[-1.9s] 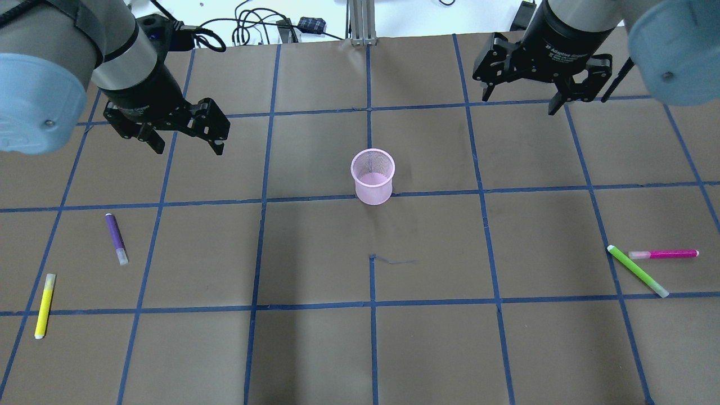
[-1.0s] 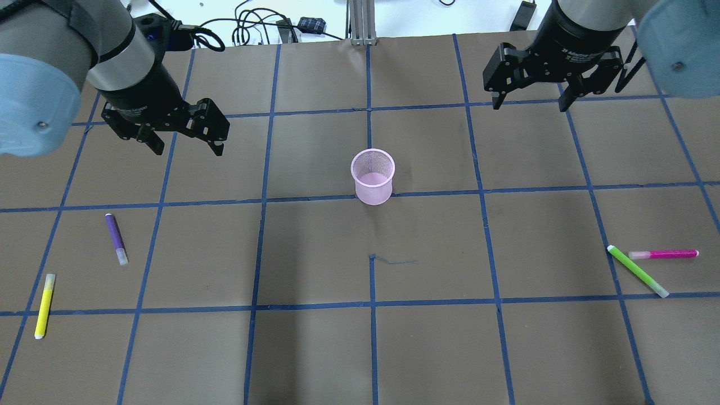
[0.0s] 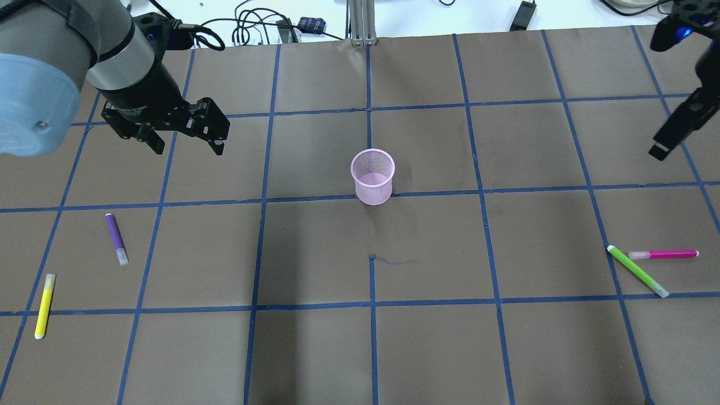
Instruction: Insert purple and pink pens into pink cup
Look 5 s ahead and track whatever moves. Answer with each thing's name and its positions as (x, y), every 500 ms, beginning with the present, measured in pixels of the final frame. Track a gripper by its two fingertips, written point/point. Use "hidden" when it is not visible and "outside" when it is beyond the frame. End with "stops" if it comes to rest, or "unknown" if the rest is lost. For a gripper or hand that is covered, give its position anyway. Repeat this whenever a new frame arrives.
pink pen: (664, 254) (664, 254) (664, 254) (664, 254) (664, 254) (664, 254) (659, 244) (657, 232) (637, 190) (550, 140) (474, 106)
robot's left gripper: (166, 150)/(220, 151) (168, 150)/(221, 151) (169, 150)/(222, 151) (168, 150)/(222, 151) (168, 149)/(221, 150) (168, 148)/(221, 148) (175, 149)/(227, 148) (167, 147)/(219, 145) (143, 152)/(192, 142) (108, 163)/(152, 148) (94, 177)/(135, 161)
robot's right gripper: (657, 155)/(692, 126) (718, 200)/outside (715, 247)/(715, 203) (691, 269)/(679, 225) (687, 268)/(675, 227) (683, 264)/(673, 231) (674, 249)/(671, 239) (674, 238)/(672, 228) (651, 194)/(649, 183) (576, 142)/(574, 131) (497, 100)/(495, 89)

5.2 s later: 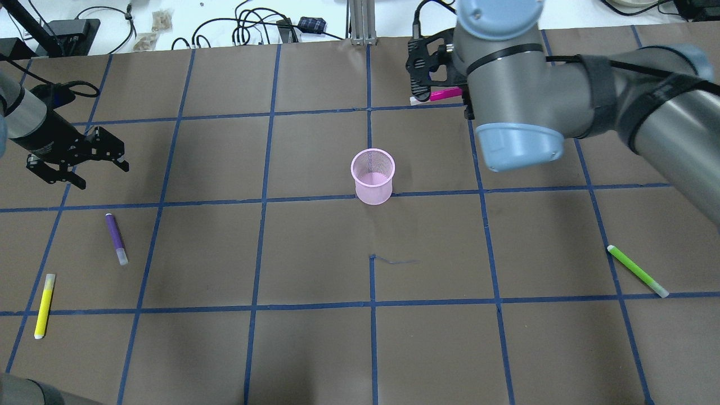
pink pen: (441, 94) hidden hidden hidden hidden (377, 175) stops
purple pen: (116, 239) (116, 239) (116, 239) (116, 239) (113, 234) (106, 223) (118, 178) (169, 133) (237, 113) (305, 113) (343, 125)
robot's left gripper: (86, 186)/(126, 170) (73, 212)/(114, 197) (79, 233)/(118, 216) (90, 233)/(125, 217) (103, 229)/(123, 220) (103, 216)/(113, 211) (106, 166)/(116, 163) (160, 111)/(172, 108) (223, 85)/(235, 82) (292, 88)/(304, 84) (327, 103)/(338, 97)
robot's right gripper: (466, 99)/(465, 87) (422, 132)/(420, 121) (407, 152)/(404, 142) (403, 164)/(397, 143) (410, 160)/(400, 120) (468, 123)/(467, 76) (527, 119)/(540, 66) (523, 129)/(562, 84) (519, 124)/(578, 98) (511, 119)/(578, 109) (500, 122)/(565, 118)

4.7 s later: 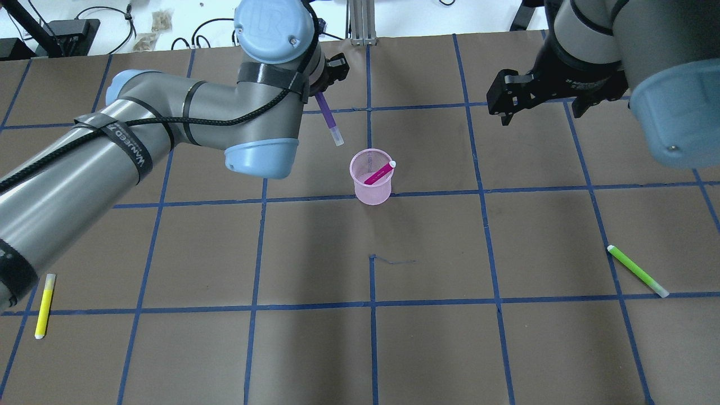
purple pen: (327, 116) (353, 131) hidden hidden hidden hidden hidden (363, 171) stops
robot's left gripper: (311, 92)/(322, 87) (336, 109)/(346, 103) (346, 120)/(356, 115) (348, 127)/(359, 122) (349, 130)/(359, 126) (343, 133)/(367, 122) (337, 127)/(377, 108) (300, 123)/(341, 105) (245, 108)/(292, 102) (188, 128)/(239, 125) (158, 151)/(212, 152)
robot's right gripper: (506, 119)/(572, 113) (499, 123)/(562, 119) (494, 123)/(556, 120) (486, 114)/(546, 113) (484, 116)/(544, 114) (484, 116)/(545, 114) (485, 116)/(546, 114) (486, 116)/(547, 114) (488, 117)/(549, 114) (489, 101)/(550, 99) (490, 100)/(550, 97)

